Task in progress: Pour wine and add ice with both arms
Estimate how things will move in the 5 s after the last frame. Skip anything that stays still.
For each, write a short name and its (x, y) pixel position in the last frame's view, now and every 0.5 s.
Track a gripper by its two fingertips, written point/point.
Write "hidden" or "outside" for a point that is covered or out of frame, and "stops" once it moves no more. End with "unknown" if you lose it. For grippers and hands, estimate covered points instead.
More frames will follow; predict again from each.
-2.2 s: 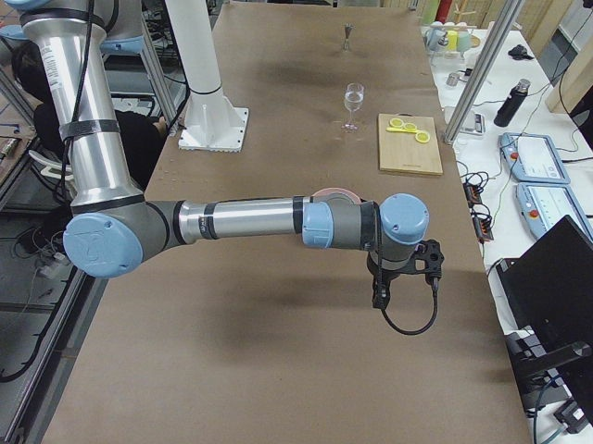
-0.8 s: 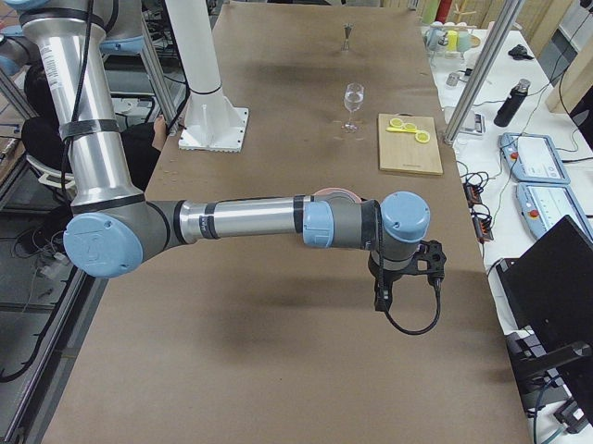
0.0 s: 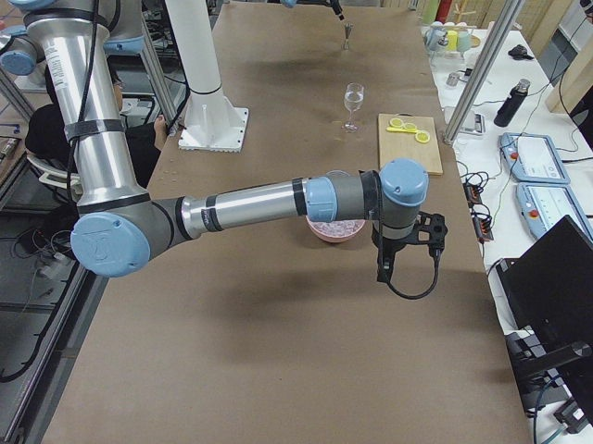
robot's left gripper: (341, 10)/(342, 17) (341, 15)/(343, 21) (341, 17)/(344, 23) (340, 19)/(342, 25) (339, 23)/(341, 31) (339, 26)/(342, 34) (344, 28)/(346, 37) (346, 32)/(348, 40) stops
robot's right gripper: (385, 244)/(382, 277) (382, 210)/(378, 237) (370, 194)/(366, 215) (351, 189)/(349, 204) (343, 191)/(342, 206) (338, 201)/(336, 216) (336, 202)/(335, 217) (335, 201)/(333, 216) (332, 201)/(331, 216) stops

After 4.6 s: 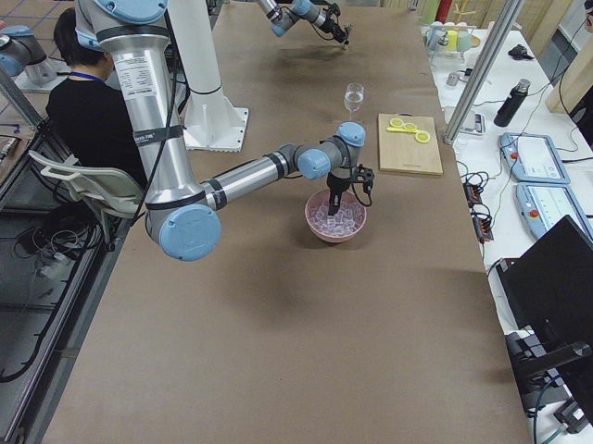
steel jigger: (347, 36) (347, 36) (347, 36) (347, 36) (350, 34) (352, 29) (355, 25) (357, 22) (361, 19) (363, 28) (365, 43)
robot's left gripper: (346, 34)/(348, 41) (348, 33)/(350, 40) (349, 33)/(351, 40) (351, 35)/(352, 38) (353, 34)/(354, 36) (356, 30)/(357, 32) (360, 27)/(360, 29) (362, 23)/(363, 26) (365, 19)/(365, 22) (374, 25)/(374, 27) (375, 44)/(376, 47)

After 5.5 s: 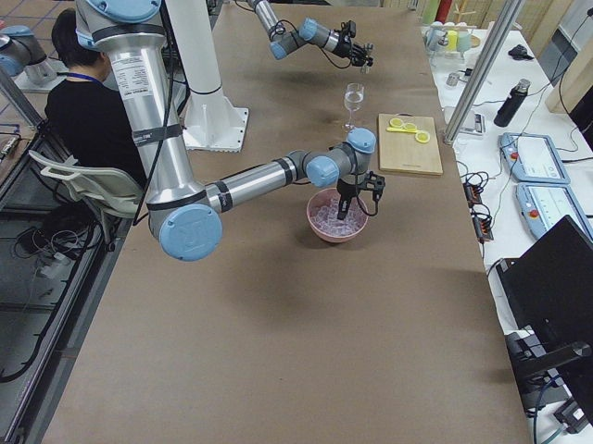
steel jigger: (367, 58) (366, 60) (364, 60) (362, 58) (359, 60) (357, 63) stops
clear ice cube: (341, 219) (342, 217) (342, 215) (344, 212) (352, 205) (360, 198) (367, 188) (373, 175) (382, 172) (392, 169) (396, 166)
robot's left gripper: (373, 58)/(373, 61) (371, 62)/(371, 65) (369, 58)/(370, 62) (366, 59)/(366, 63) (363, 64)/(362, 68) stops
robot's right gripper: (343, 209)/(341, 219) (343, 210)/(341, 217) (343, 209)/(342, 213) (343, 208)/(342, 212) (349, 203)/(348, 208) (360, 195)/(359, 201) (370, 179)/(369, 184) (373, 170)/(373, 175) (385, 167)/(385, 173) (394, 165)/(394, 170) (396, 159)/(396, 164)

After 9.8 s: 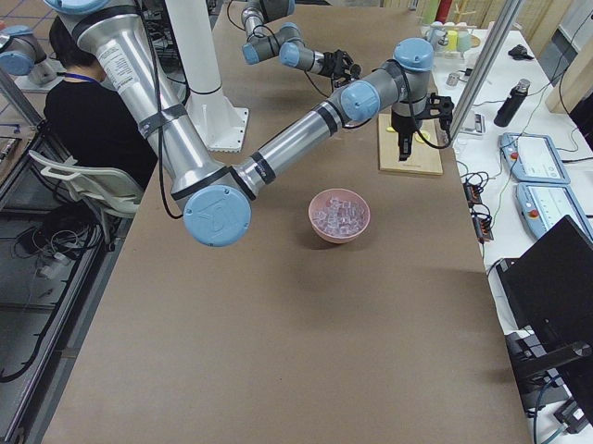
steel jigger: (352, 71) (353, 66) (353, 57) (354, 42) (354, 27) (355, 17) hidden hidden hidden hidden hidden
clear ice cube: (403, 160) (403, 160) (400, 153) (390, 134) (381, 114) (371, 97) (361, 86) (356, 82) (352, 84) (354, 95) (353, 101)
robot's left gripper: (360, 70)/(359, 75) (359, 68)/(358, 73) (359, 61)/(359, 66) (361, 60)/(361, 64) (364, 51)/(364, 54) (372, 33)/(372, 36) (373, 23)/(374, 25) (367, 26)/(367, 28) (359, 26)/(359, 28) (359, 23)/(359, 25) (355, 30)/(355, 32)
robot's right gripper: (403, 153)/(403, 159) (403, 153)/(403, 159) (404, 150)/(404, 156) (403, 128)/(403, 134) (392, 103)/(391, 108) (371, 95)/(369, 99) (362, 82)/(360, 86) (357, 80)/(356, 84) (354, 82)/(353, 86) (356, 83)/(355, 87) (363, 75)/(359, 90)

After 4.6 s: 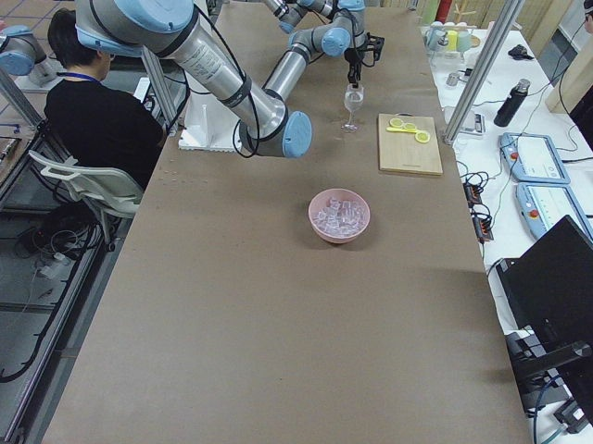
robot's left gripper: (358, 24)/(359, 26) (354, 30)/(355, 33) (352, 35)/(352, 37) (351, 36)/(351, 39) (350, 35)/(350, 41) (344, 29)/(345, 38) (341, 24)/(342, 33) (333, 25)/(333, 34) (329, 27)/(328, 35) (327, 20)/(326, 28) (331, 6)/(329, 14)
robot's right gripper: (357, 82)/(356, 88) (364, 75)/(360, 91) (379, 92)/(375, 110) (399, 122)/(398, 142) (414, 170)/(416, 194) (404, 214)/(409, 242) (381, 246)/(382, 277) (364, 263)/(363, 294) (352, 271)/(355, 303) (348, 277)/(350, 309) (348, 278)/(350, 310)

